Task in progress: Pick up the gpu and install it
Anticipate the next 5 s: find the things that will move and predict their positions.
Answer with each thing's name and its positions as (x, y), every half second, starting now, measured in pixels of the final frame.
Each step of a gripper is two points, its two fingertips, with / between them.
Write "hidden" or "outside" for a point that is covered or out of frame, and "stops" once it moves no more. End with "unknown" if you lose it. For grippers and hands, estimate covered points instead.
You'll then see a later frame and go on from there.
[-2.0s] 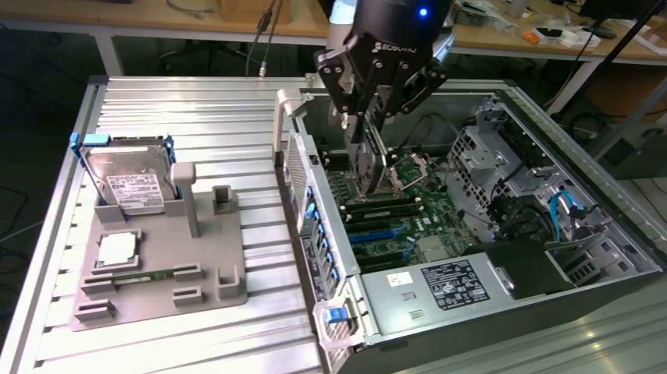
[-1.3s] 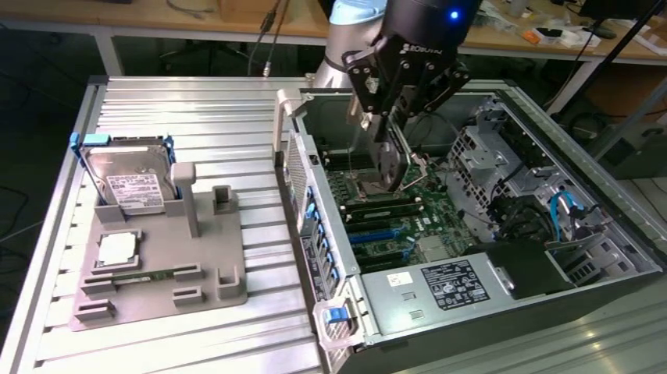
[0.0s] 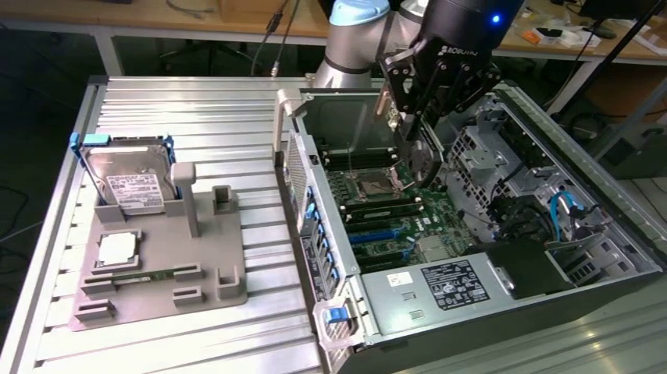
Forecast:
graphics card: (414, 144) (414, 144) (414, 144) (414, 144) (412, 145) (410, 146) (409, 148) (407, 148) (405, 149) stops
gripper: (420, 134)/(407, 135) (420, 134)/(407, 135) (420, 134)/(407, 135) (420, 136)/(408, 136) (418, 140)/(406, 141) (416, 144)/(405, 147) (416, 145)/(406, 148) (416, 145)/(407, 149) (415, 147)/(407, 153) (413, 151)/(406, 157) (412, 154)/(405, 161)

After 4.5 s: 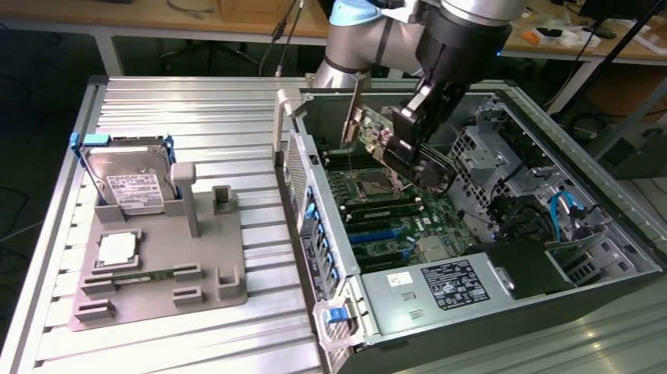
graphics card: (403, 151) (403, 152) (402, 154) (401, 156) (401, 157) (401, 158) (403, 159) (405, 160) stops
gripper: (413, 151)/(406, 157) (412, 154)/(405, 161) (411, 157)/(406, 164) (412, 158)/(407, 165) (412, 157)/(408, 165) (412, 156)/(410, 165) (415, 156)/(414, 165) (419, 156)/(419, 165) stops

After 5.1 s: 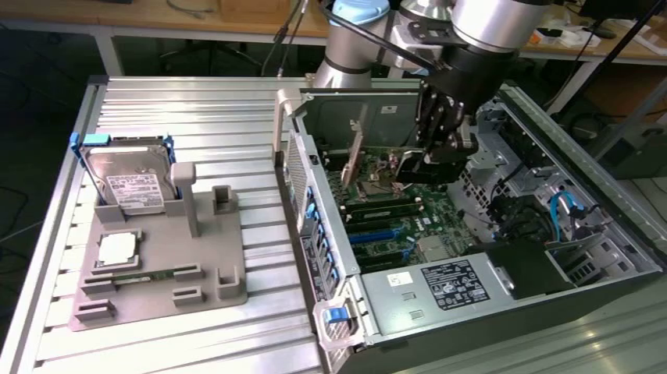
graphics card: (407, 164) (407, 167) (406, 170) (406, 173) (405, 176) (404, 178) (403, 181) (402, 184) (400, 187) (399, 190) (395, 194)
gripper: (418, 159)/(421, 168) (416, 161)/(420, 171) (416, 165)/(421, 174) (416, 169)/(421, 178) (416, 172)/(421, 181) (416, 173)/(421, 182) (414, 176)/(419, 185) (414, 177)/(418, 186) (413, 179)/(417, 188) (411, 182)/(416, 191) (408, 188)/(412, 197)

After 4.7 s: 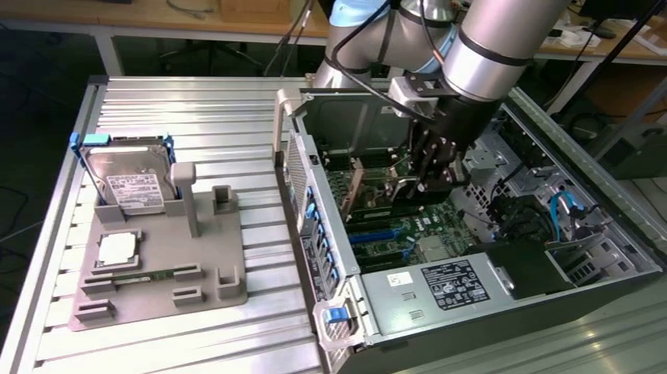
graphics card: (398, 191) (393, 195) (387, 199) (381, 203) (378, 206) (376, 209) (374, 212) (372, 214) (370, 216) stops
gripper: (411, 184)/(415, 193) (406, 190)/(410, 199) (399, 196)/(403, 206) (394, 201)/(398, 211) (390, 205)/(394, 215) (391, 208)/(395, 217) (389, 209)/(393, 219) (386, 212)/(389, 221) (384, 213)/(388, 223) stops

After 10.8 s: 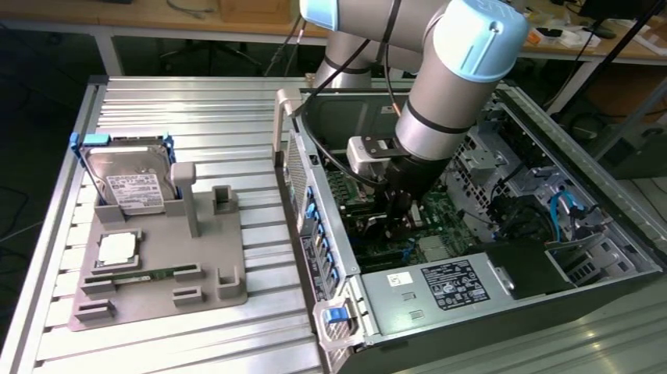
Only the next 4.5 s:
gripper: (375, 214)/(384, 237) (375, 216)/(383, 239) (375, 216)/(383, 239) (375, 216)/(383, 239) (376, 220)/(381, 235) (375, 218)/(382, 237) (375, 211)/(386, 239) (379, 202)/(390, 231) (380, 199)/(392, 227) (381, 204)/(389, 224)

